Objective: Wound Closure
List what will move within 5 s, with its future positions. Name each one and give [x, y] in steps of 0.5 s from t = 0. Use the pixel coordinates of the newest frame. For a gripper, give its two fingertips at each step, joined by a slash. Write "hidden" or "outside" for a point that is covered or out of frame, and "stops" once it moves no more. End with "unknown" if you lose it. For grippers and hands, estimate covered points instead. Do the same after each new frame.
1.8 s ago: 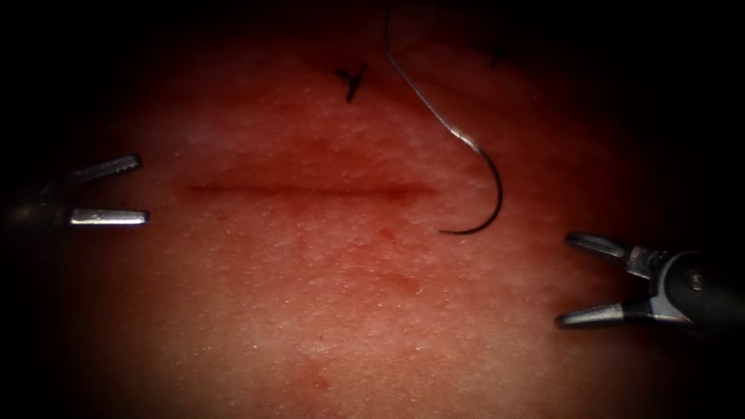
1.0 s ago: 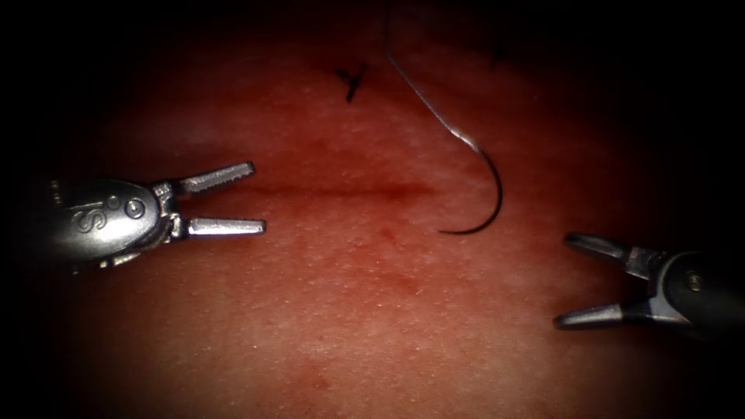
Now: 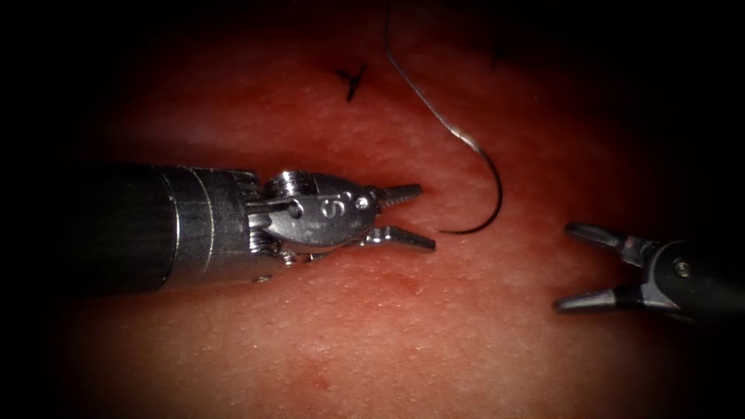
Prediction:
curved suture needle: [484, 196] [484, 196] [484, 196] [490, 187] [460, 186] [420, 190] [401, 187] [382, 183] [368, 180] [366, 181] [367, 190]
left gripper: [420, 190]/[434, 246] [449, 199]/[462, 254] [463, 207]/[475, 259] [471, 216]/[476, 245] [435, 228]/[435, 242] [388, 232]/[388, 247] [372, 226]/[373, 240] [356, 219]/[357, 234] [339, 206]/[346, 264] [335, 181]/[347, 302] [354, 162]/[361, 278]
right gripper: [567, 228]/[554, 306] [578, 229]/[566, 303] [577, 229]/[565, 301] [567, 229]/[553, 300] [553, 212]/[533, 279] [523, 186]/[498, 245] [468, 165]/[451, 209] [413, 144]/[403, 173] [380, 133]/[375, 151] [379, 139]/[374, 157] [378, 149]/[374, 171]

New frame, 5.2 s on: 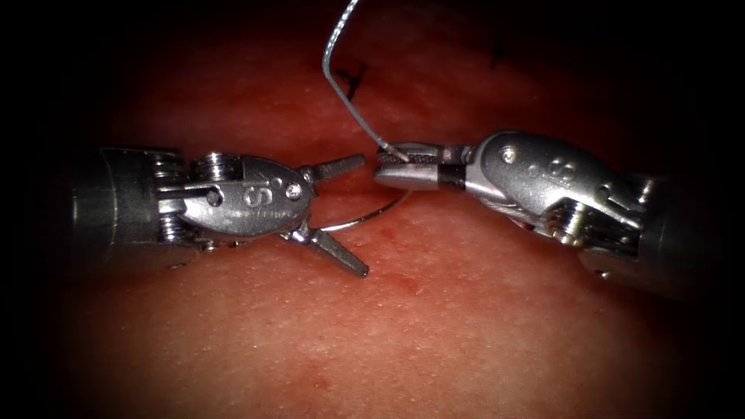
curved suture needle: [367, 193] [352, 200] [338, 211] [336, 209] [347, 196] [347, 174] [341, 153] [343, 150] [348, 152] [352, 153] [330, 144]
left gripper: [363, 159]/[367, 272] [362, 155]/[355, 247] [364, 159]/[353, 237] [348, 198]/[350, 242] [362, 209]/[363, 220] [366, 188]/[365, 201] [376, 176]/[374, 187] [357, 163]/[360, 204] [330, 151]/[340, 227] [303, 139]/[319, 250] [296, 170]/[308, 255]
right gripper: [378, 152]/[374, 175] [372, 159]/[371, 186] [354, 172]/[354, 197] [354, 172]/[354, 197] [353, 175]/[352, 199] [350, 115]/[339, 191] [353, 63]/[317, 148] [350, 59]/[318, 127] [345, 67]/[325, 114] [341, 75]/[332, 101] [321, 67]/[314, 88]

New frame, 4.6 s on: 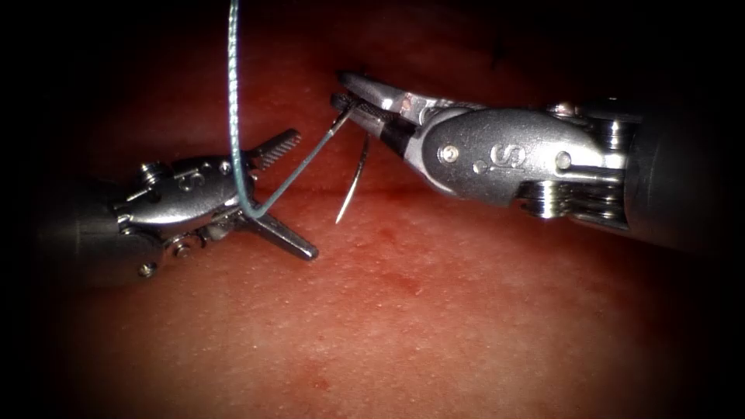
curved suture needle: [353, 154] [324, 141] [295, 129] [273, 121] [260, 120] [247, 119] [240, 125] [234, 142] [226, 166] [238, 157] [240, 144]
left gripper: [298, 136]/[315, 255] [295, 179]/[306, 255] [293, 221]/[297, 256] [290, 248]/[290, 257] [287, 250]/[287, 261] [285, 253]/[285, 263] [282, 253]/[282, 264] [270, 249]/[273, 264] [253, 234]/[256, 250] [255, 229]/[257, 244] [260, 228]/[262, 244]
right gripper: [340, 77]/[333, 99] [316, 64]/[310, 85] [292, 52]/[286, 71] [269, 50]/[265, 68] [250, 63]/[248, 81] [232, 75]/[231, 91] [219, 81]/[218, 96] [211, 101]/[211, 116] [204, 135]/[204, 150] [217, 123]/[217, 139] [222, 109]/[221, 126]

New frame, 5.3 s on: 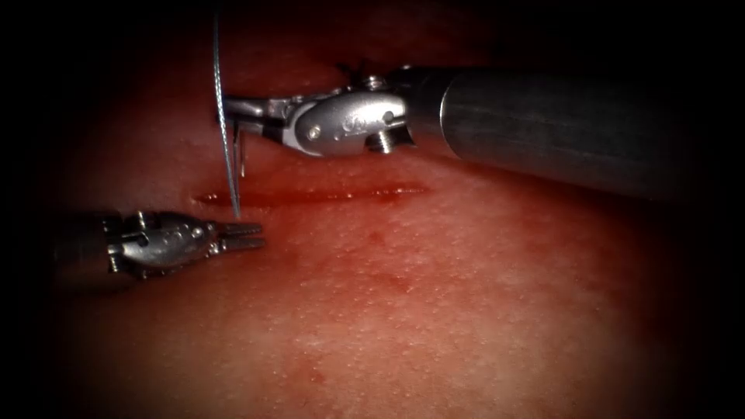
curved suture needle: [237, 139] [235, 139] [237, 140] [238, 141] [236, 152] [230, 172] [229, 183] [232, 186] [235, 190] [237, 187] [238, 183]
left gripper: [262, 228]/[264, 243] [258, 227]/[261, 241] [252, 227]/[253, 241] [245, 227]/[246, 242] [240, 227]/[241, 242] [237, 229]/[238, 243] [234, 225]/[235, 244] [229, 219]/[232, 246] [225, 212]/[229, 247] [230, 215]/[233, 248] [242, 213]/[245, 249]
right gripper: [219, 104]/[216, 121] [219, 92]/[215, 109] [222, 91]/[218, 108] [225, 90]/[220, 107] [222, 98]/[219, 113] [216, 114]/[212, 130] [221, 119]/[218, 140] [235, 115]/[231, 144] [248, 111]/[245, 148] [258, 108]/[254, 148] [260, 106]/[257, 148]

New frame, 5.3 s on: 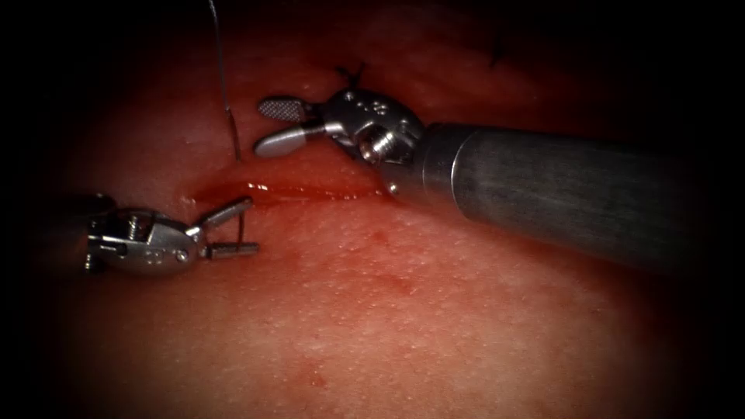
curved suture needle: [239, 183] [243, 191] [239, 204] [234, 258] [213, 190] [221, 113] [270, 140] [273, 143] [276, 147] [277, 152] [275, 158]
left gripper: [250, 203]/[257, 248] [263, 208]/[265, 222] [257, 225]/[257, 243] [253, 298]/[251, 317] [244, 237]/[246, 261] [256, 156]/[260, 179] [305, 196]/[309, 215] [307, 198]/[310, 218] [309, 201]/[311, 220] [299, 194]/[306, 236] [273, 173]/[290, 272]
right gripper: [257, 106]/[255, 149] [256, 106]/[253, 151] [256, 106]/[253, 151] [260, 108]/[256, 155] [271, 111]/[264, 155] [284, 105]/[282, 135] [277, 111]/[271, 136] [270, 115]/[265, 139] [263, 119]/[258, 142] [256, 123]/[251, 144] [249, 126]/[246, 144]

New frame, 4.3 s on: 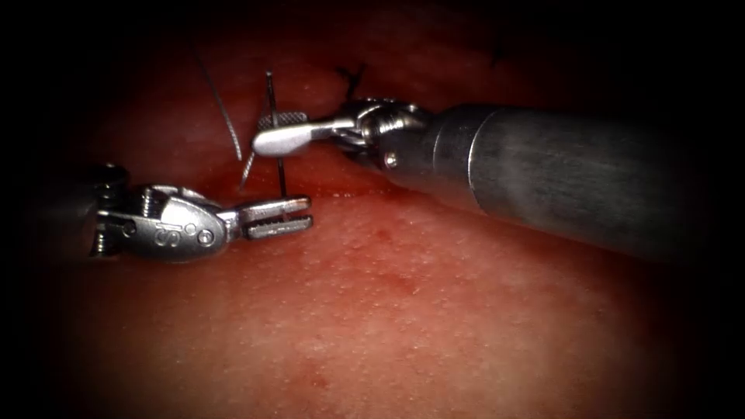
curved suture needle: [278, 149] [276, 155] [274, 162] [270, 178] [273, 181] [273, 179] [264, 166] [254, 152] [251, 155] [240, 159] [237, 157]
left gripper: [310, 203]/[312, 221] [283, 181]/[297, 257] [257, 160]/[281, 293] [247, 220]/[248, 248] [248, 206]/[248, 220] [247, 186]/[247, 195] [251, 196]/[250, 201] [244, 204]/[241, 212] [235, 211]/[232, 219] [231, 213]/[227, 220] [230, 214]/[226, 222]
right gripper: [258, 121]/[254, 144] [252, 125]/[248, 144] [245, 128]/[242, 143] [239, 126]/[236, 142] [243, 120]/[241, 138] [243, 114]/[241, 133] [240, 99]/[237, 118] [232, 88]/[228, 107] [225, 95]/[222, 113] [203, 106]/[200, 124] [197, 104]/[193, 122]

